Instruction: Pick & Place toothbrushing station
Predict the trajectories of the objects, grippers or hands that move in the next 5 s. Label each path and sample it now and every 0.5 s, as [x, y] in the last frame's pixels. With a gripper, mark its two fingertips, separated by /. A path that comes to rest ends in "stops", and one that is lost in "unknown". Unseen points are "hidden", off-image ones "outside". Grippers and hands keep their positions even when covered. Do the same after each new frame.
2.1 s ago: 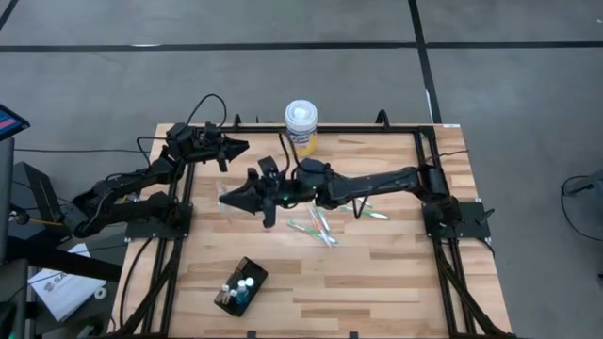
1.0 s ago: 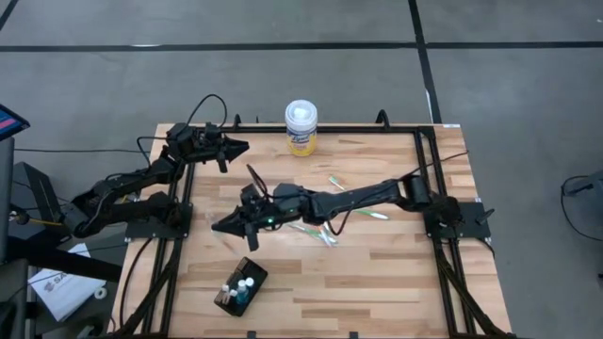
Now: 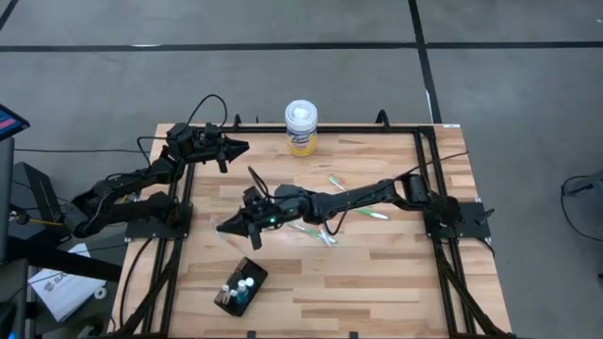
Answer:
orange toothbrush: [226, 237] [227, 243] [228, 249] [229, 251] [230, 254] [229, 253] [234, 253] [239, 253] [240, 254] [240, 260] [239, 272]
robot's right gripper: [217, 227]/[217, 227] [216, 231]/[216, 231] [216, 238]/[216, 238] [215, 239]/[215, 239] [215, 244]/[215, 244] [215, 236]/[215, 236] [225, 241]/[225, 241] [226, 227]/[226, 227] [226, 230]/[226, 230] [227, 243]/[227, 243] [233, 271]/[233, 271]

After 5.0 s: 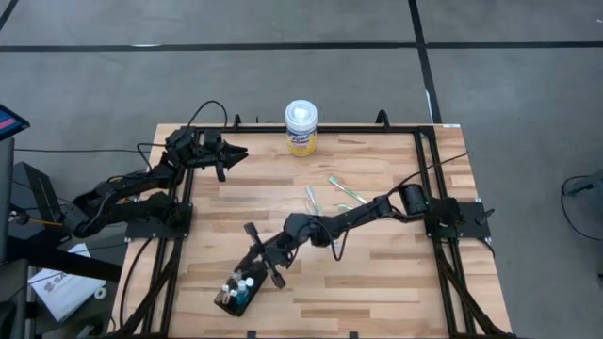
orange toothbrush: [319, 226] [319, 226] [319, 226] [319, 226] [319, 226] [319, 226] [319, 225] [319, 225] [313, 221] [297, 215] [263, 179]
robot's right gripper: [233, 271]/[233, 271] [237, 268]/[230, 257] [239, 260]/[230, 243] [276, 171]/[282, 163] [294, 201]/[302, 195] [304, 201]/[312, 195] [304, 214]/[312, 209] [305, 214]/[313, 209] [303, 215]/[308, 213] [285, 198]/[285, 198] [258, 163]/[258, 163]

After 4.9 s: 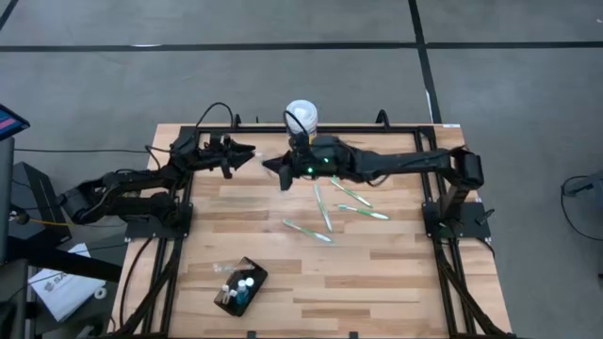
orange toothbrush: [269, 172] [243, 207] [242, 232] [242, 238] [242, 245] [241, 251] [242, 254] [242, 257] [242, 257] [242, 255] [241, 252]
robot's right gripper: [263, 163]/[263, 163] [242, 194]/[242, 194] [239, 223]/[239, 223] [239, 231]/[239, 231] [238, 237]/[238, 237] [234, 239]/[234, 239] [235, 246]/[235, 246] [235, 250]/[235, 250] [235, 251]/[235, 251] [236, 246]/[236, 246] [235, 241]/[235, 241]

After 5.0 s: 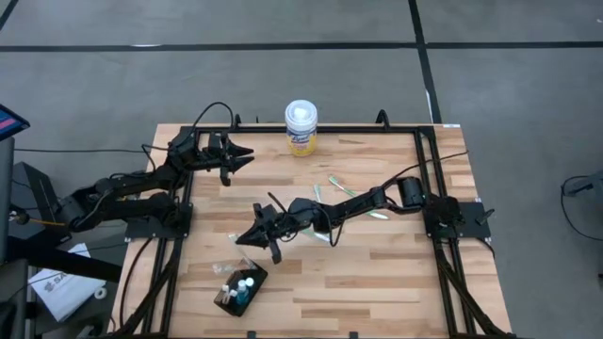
orange toothbrush: [241, 252] [236, 251] [225, 253] [223, 252] [222, 246] [228, 231] [264, 191] [290, 175] [274, 187] [276, 211] [256, 224]
robot's right gripper: [235, 241]/[235, 241] [225, 240]/[225, 240] [210, 235]/[210, 235] [208, 241]/[208, 241] [207, 237]/[207, 237] [215, 223]/[215, 223] [255, 187]/[255, 187] [288, 154]/[288, 154] [274, 176]/[274, 176] [275, 203]/[275, 203] [249, 211]/[249, 211]

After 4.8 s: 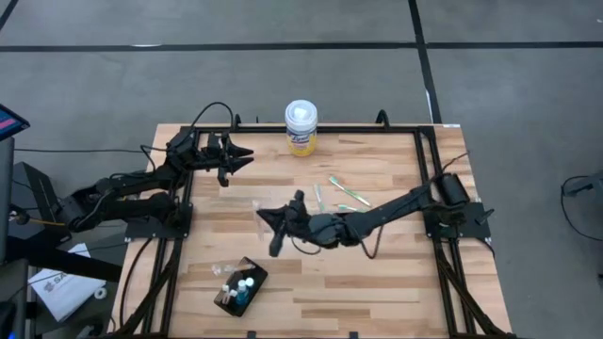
orange toothbrush: [259, 221] [251, 228] [236, 244] [236, 253] [236, 262] [237, 262] [237, 258] [235, 257] [235, 260] [235, 265] [235, 265]
robot's right gripper: [258, 211]/[258, 211] [247, 218]/[247, 218] [228, 233]/[228, 233] [225, 249]/[225, 249] [226, 255]/[226, 255] [227, 258]/[227, 258] [227, 254]/[227, 254] [226, 250]/[226, 250] [225, 251]/[225, 251] [225, 264]/[225, 264] [225, 266]/[225, 265]

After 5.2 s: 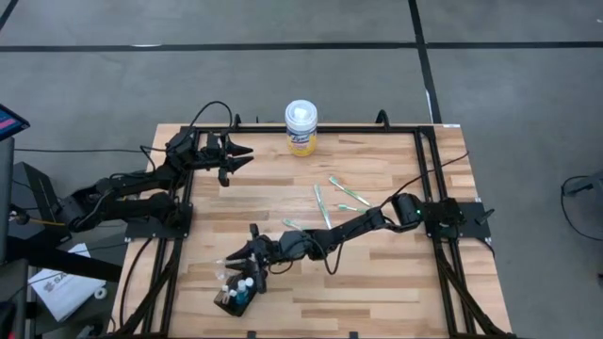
robot's left gripper: [253, 150]/[254, 157] [253, 150]/[254, 157] [254, 150]/[254, 157] [256, 155]/[255, 161] [269, 169]/[268, 175] [278, 183]/[279, 186] [280, 185]/[283, 187] [280, 172]/[283, 175] stops
robot's right gripper: [225, 266]/[225, 260] [228, 264]/[228, 253] [228, 258]/[228, 242] [239, 197]/[239, 181] [297, 163]/[303, 155] [309, 170]/[314, 160] [328, 166]/[334, 158] [332, 181]/[339, 175] [333, 178]/[340, 173] [335, 191]/[342, 186] [332, 189]/[337, 186]

